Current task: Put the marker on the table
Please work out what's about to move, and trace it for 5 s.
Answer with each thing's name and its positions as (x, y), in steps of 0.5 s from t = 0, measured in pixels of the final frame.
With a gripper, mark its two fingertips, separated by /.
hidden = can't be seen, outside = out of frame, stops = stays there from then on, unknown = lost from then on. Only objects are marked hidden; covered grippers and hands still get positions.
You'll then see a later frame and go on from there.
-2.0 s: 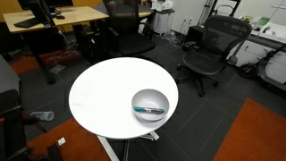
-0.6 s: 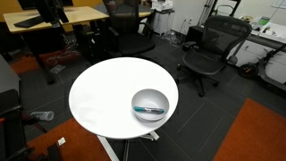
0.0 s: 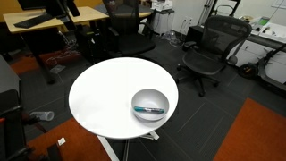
gripper: (74, 28)/(77, 15) (85, 26)/(88, 11) (104, 36)/(106, 19) (125, 56)/(125, 37) (133, 70)/(133, 52) (139, 81)/(138, 64) (146, 92)/(145, 75) (153, 103)/(152, 86) (158, 107)/(157, 90) (159, 110)/(157, 93) (157, 112)/(156, 96)

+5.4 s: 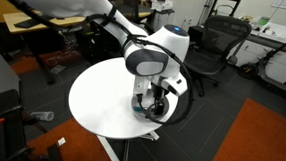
teal marker: (149, 110) (149, 110) (149, 109) (149, 108) (150, 105) (149, 99) (144, 89) (130, 83) (121, 80) (117, 78) (112, 76)
gripper: (157, 114)/(155, 98) (156, 115)/(155, 103) (156, 112)/(156, 108) (156, 111)/(156, 108) (158, 108)/(158, 105) (157, 103)/(157, 99) (153, 92)/(153, 88) (140, 84)/(140, 81) (130, 82)/(129, 79) (126, 78)/(125, 75) (121, 76)/(120, 73)

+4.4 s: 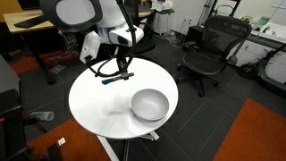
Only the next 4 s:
teal marker: (118, 78) (113, 76) (111, 76) (112, 77) (113, 79) (112, 76) (112, 73) stops
gripper: (127, 79)/(126, 76) (122, 76)/(121, 73) (118, 76)/(117, 74) (119, 77)/(118, 75) (119, 77)/(118, 74) (121, 77)/(117, 70) (122, 76)/(117, 67) (120, 71)/(114, 62) (115, 69)/(110, 59)

